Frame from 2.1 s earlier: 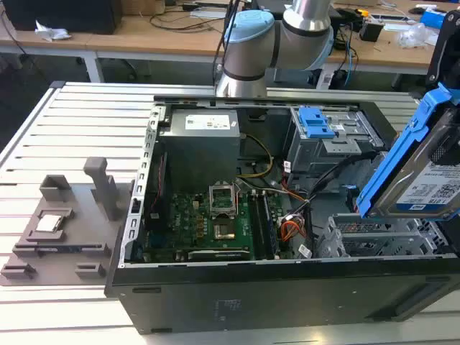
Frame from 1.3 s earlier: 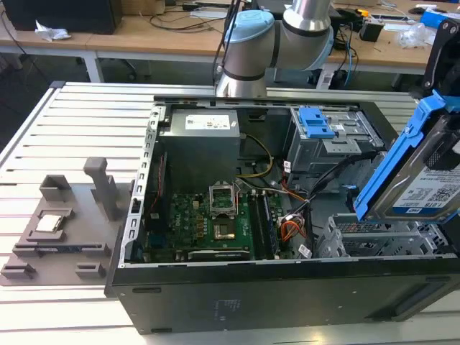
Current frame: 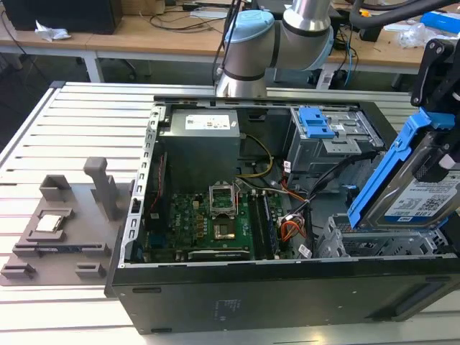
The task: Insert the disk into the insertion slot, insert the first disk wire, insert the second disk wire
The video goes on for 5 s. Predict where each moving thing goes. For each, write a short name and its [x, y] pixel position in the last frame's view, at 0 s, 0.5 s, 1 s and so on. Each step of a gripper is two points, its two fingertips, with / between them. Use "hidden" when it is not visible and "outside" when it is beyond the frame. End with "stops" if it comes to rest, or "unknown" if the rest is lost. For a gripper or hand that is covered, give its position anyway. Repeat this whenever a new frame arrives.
hard disk in blue caddy: [423, 175] [420, 179] [417, 182] [415, 185] [411, 184] [408, 183] [405, 183] [401, 188] [397, 193] [394, 198] [390, 203]
gripper: [414, 153]/[428, 172] [411, 157]/[425, 176] [408, 162]/[421, 181] [406, 164]/[419, 183] [401, 161]/[413, 179] [397, 159]/[410, 176] [394, 162]/[406, 180] [392, 166]/[403, 184] [387, 173]/[398, 190] [383, 179]/[394, 196] [380, 184]/[390, 201]

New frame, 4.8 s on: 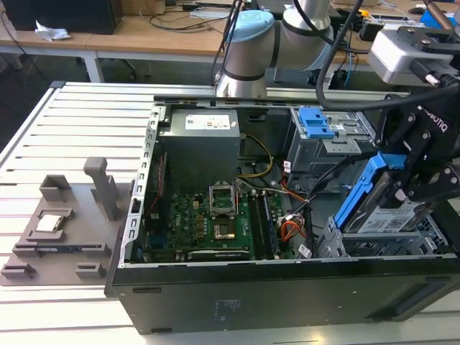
hard disk in blue caddy: [392, 201] [389, 205] [387, 207] [387, 208] [377, 224] [366, 241] [362, 247] stops
gripper: [381, 182]/[392, 199] [378, 187]/[388, 204] [378, 188]/[387, 205] [377, 188]/[387, 205] [376, 186]/[389, 208] [379, 192]/[385, 202] [382, 197]/[382, 197] [382, 197]/[382, 197] [382, 197]/[383, 197] [391, 198]/[391, 198] [405, 192]/[405, 192]

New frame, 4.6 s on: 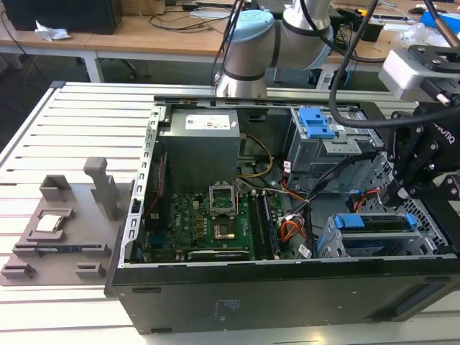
gripper: [393, 197]/[394, 198] [406, 191]/[406, 191] [409, 182]/[409, 182] [413, 177]/[413, 178] [413, 178]/[413, 178] [410, 173]/[417, 183] [409, 173]/[419, 187] [407, 176]/[419, 190] [406, 179]/[418, 192] stops

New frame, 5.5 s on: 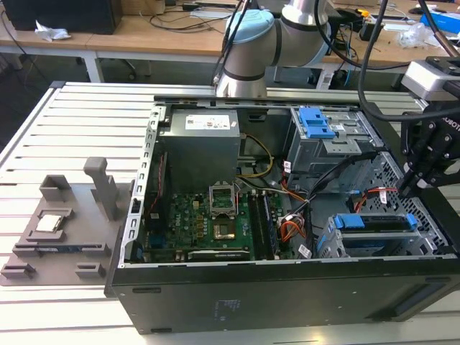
red and black power cable: [380, 194] [379, 195] [378, 195] [378, 195] [377, 198] [376, 201] [375, 204] stops
gripper: [408, 186]/[413, 190] [409, 187]/[412, 190] [409, 186]/[412, 189] [404, 186]/[407, 190] [401, 195]/[404, 199] [401, 203]/[404, 207] [399, 205]/[402, 209] [398, 206]/[400, 209] [396, 206]/[398, 210] stops

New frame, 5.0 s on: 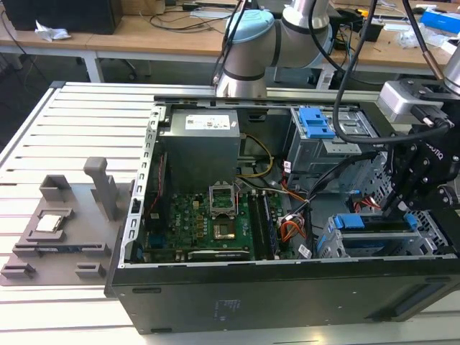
gripper: [393, 207]/[396, 211] [395, 208]/[397, 211] [394, 209]/[397, 213] [394, 211]/[396, 215] [394, 211]/[396, 215] [395, 205]/[400, 213] [400, 198]/[403, 203] [404, 196]/[404, 196] [404, 196]/[404, 196] [401, 193]/[407, 200] [393, 193]/[401, 205]

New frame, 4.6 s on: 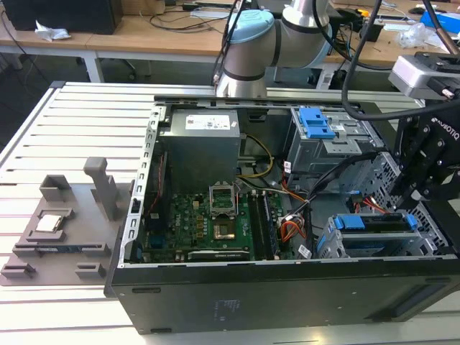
gripper: [400, 191]/[407, 201] [389, 192]/[396, 203] [376, 184]/[383, 195] [365, 182]/[371, 192] [353, 185]/[360, 194] [355, 189]/[362, 198] [356, 192]/[364, 201] [357, 195]/[365, 204] [358, 195]/[366, 204] [361, 199]/[362, 201] [361, 199]/[363, 201]

